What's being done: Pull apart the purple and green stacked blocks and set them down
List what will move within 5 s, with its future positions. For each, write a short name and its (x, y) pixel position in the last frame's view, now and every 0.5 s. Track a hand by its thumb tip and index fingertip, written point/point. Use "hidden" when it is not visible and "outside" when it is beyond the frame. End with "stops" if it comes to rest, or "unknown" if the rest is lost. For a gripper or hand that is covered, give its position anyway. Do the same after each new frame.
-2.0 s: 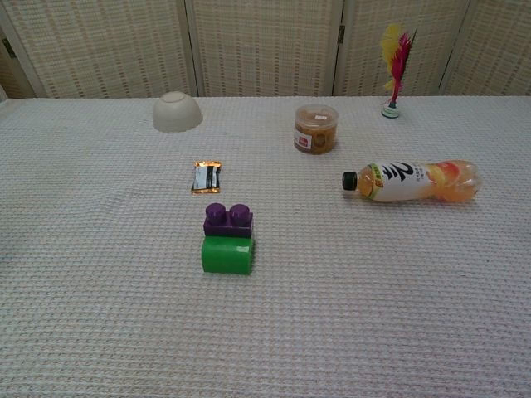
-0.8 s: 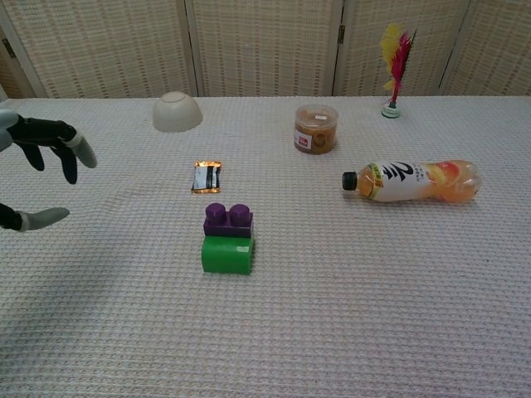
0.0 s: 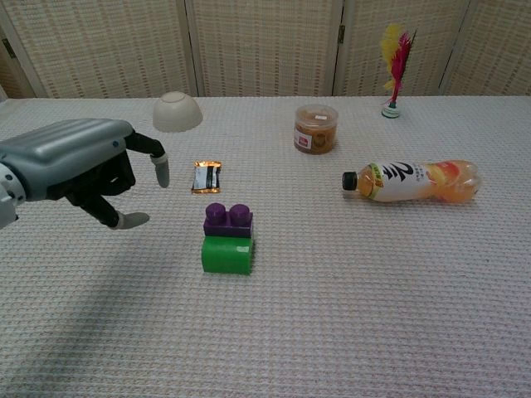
purple block: (228, 221) (228, 221) (228, 221) (227, 221) (225, 219) (223, 217) (224, 219) (226, 216) (215, 193) (200, 164) (196, 151)
green block: (228, 251) (228, 251) (228, 251) (227, 251) (227, 250) (226, 248) (227, 249) (229, 245) (220, 223) (209, 197) (205, 186)
left robot hand: (149, 218)/(164, 186) (193, 226)/(207, 194) (231, 232)/(241, 201) (233, 233)/(241, 203) (230, 233)/(236, 205) (226, 232)/(231, 205) (226, 232)/(228, 207) (225, 227)/(225, 205) (213, 205)/(213, 181) (198, 178)/(198, 150) (193, 166)/(192, 136)
right robot hand: outside outside outside outside outside outside outside outside outside (469, 237)/(450, 131) (346, 240)/(346, 147)

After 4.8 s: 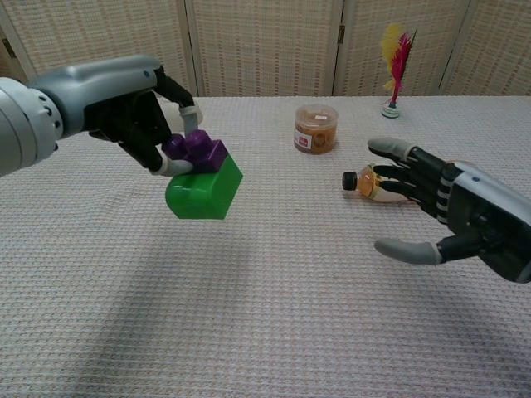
purple block: (195, 152) (197, 151) (205, 146) (221, 140) (231, 140) (236, 143) (240, 141) (232, 117) (189, 85) (158, 144) (169, 179)
green block: (204, 187) (206, 186) (215, 183) (233, 178) (244, 179) (251, 181) (264, 179) (280, 190) (303, 157) (370, 160) (399, 197)
left robot hand: (192, 167)/(192, 137) (194, 166)/(193, 135) (202, 162)/(200, 130) (219, 156)/(214, 124) (229, 156)/(223, 124) (236, 158)/(228, 126) (240, 155)/(231, 124) (230, 131)/(222, 96) (188, 99)/(179, 65) (156, 157)/(153, 127) (168, 191)/(164, 164)
right robot hand: (376, 245)/(369, 143) (302, 233)/(311, 152) (253, 219)/(271, 152) (243, 216)/(259, 152) (236, 224)/(251, 163) (233, 216)/(251, 163) (245, 212)/(262, 164) (259, 225)/(278, 177) (284, 197)/(305, 140) (368, 199)/(357, 134) (403, 230)/(384, 173)

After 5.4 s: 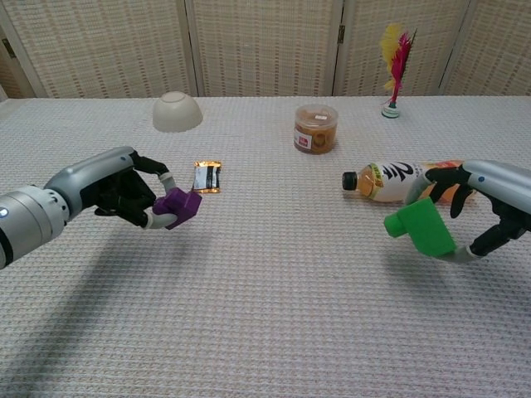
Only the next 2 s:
purple block: (178, 207) (189, 230) (194, 250) stops
green block: (421, 227) (418, 248) (411, 265) stops
left robot hand: (177, 218)/(173, 194) (182, 213)/(184, 167) (137, 192)/(157, 118) (69, 169)/(108, 89) outside
right robot hand: (431, 255)/(407, 203) (447, 261)/(405, 192) (486, 236)/(443, 144) (529, 195)/(503, 94) outside

